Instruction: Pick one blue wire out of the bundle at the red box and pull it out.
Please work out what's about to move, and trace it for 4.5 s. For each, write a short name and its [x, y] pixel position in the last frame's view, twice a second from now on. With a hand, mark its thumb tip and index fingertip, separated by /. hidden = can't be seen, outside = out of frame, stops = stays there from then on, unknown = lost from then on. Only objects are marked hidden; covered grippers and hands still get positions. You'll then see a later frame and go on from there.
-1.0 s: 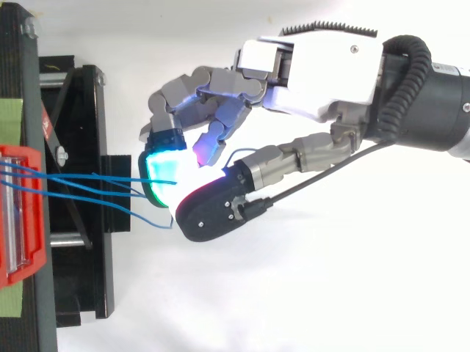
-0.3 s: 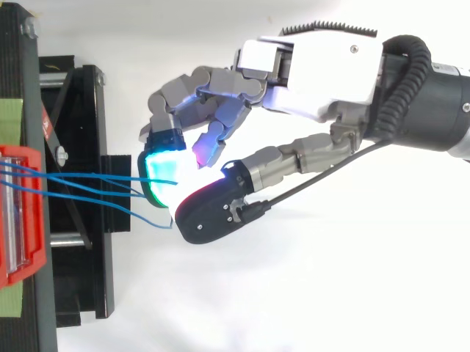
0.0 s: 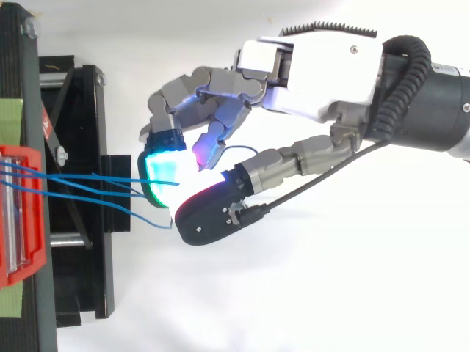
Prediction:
blue wire: [134, 180] [134, 184] [135, 188] [140, 192] [140, 191] [138, 187] [137, 181] stops
five-fingered robot hand: [178, 226]/[164, 205] [180, 231]/[164, 208] [181, 237]/[164, 211] [189, 242]/[168, 211] [189, 241]/[169, 211] [187, 234]/[169, 206] [185, 226]/[168, 199] stops

